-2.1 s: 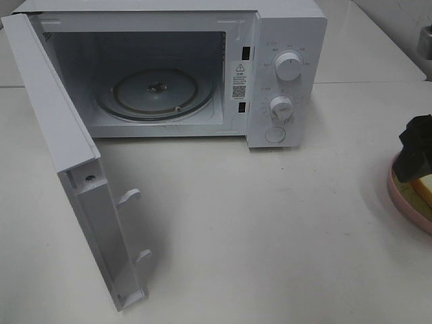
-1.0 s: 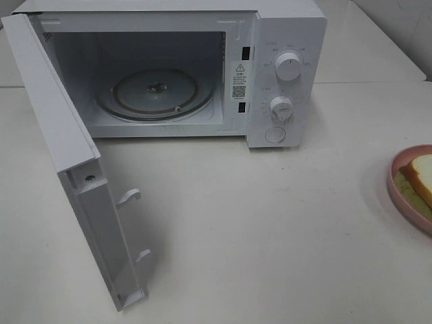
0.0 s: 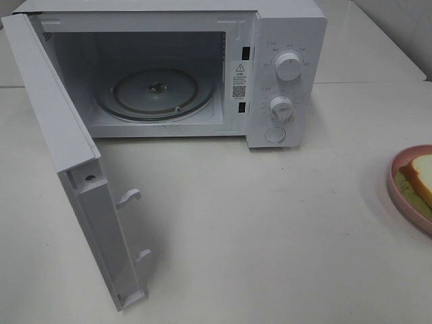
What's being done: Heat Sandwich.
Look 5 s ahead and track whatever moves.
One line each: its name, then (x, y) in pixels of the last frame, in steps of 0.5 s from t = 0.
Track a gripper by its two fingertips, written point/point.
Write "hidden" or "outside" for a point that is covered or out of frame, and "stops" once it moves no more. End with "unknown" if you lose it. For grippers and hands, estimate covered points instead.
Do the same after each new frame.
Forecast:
white microwave door: (72, 153) (72, 153) (72, 153) (72, 153) (72, 153) (72, 153) (72, 153) (72, 153) (93, 134) (119, 111) (140, 92)

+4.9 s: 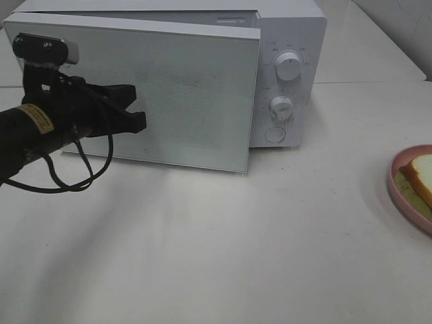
white microwave door: (140, 93) (140, 89) (140, 86) stops
left gripper: (144, 122)/(134, 93) (191, 108)/(177, 83) (229, 103)/(211, 80) (248, 97)/(227, 75) (249, 99)/(227, 76) (245, 92)/(223, 72) (218, 138)/(207, 111) (191, 184)/(191, 150) (169, 221)/(178, 181) outside outside

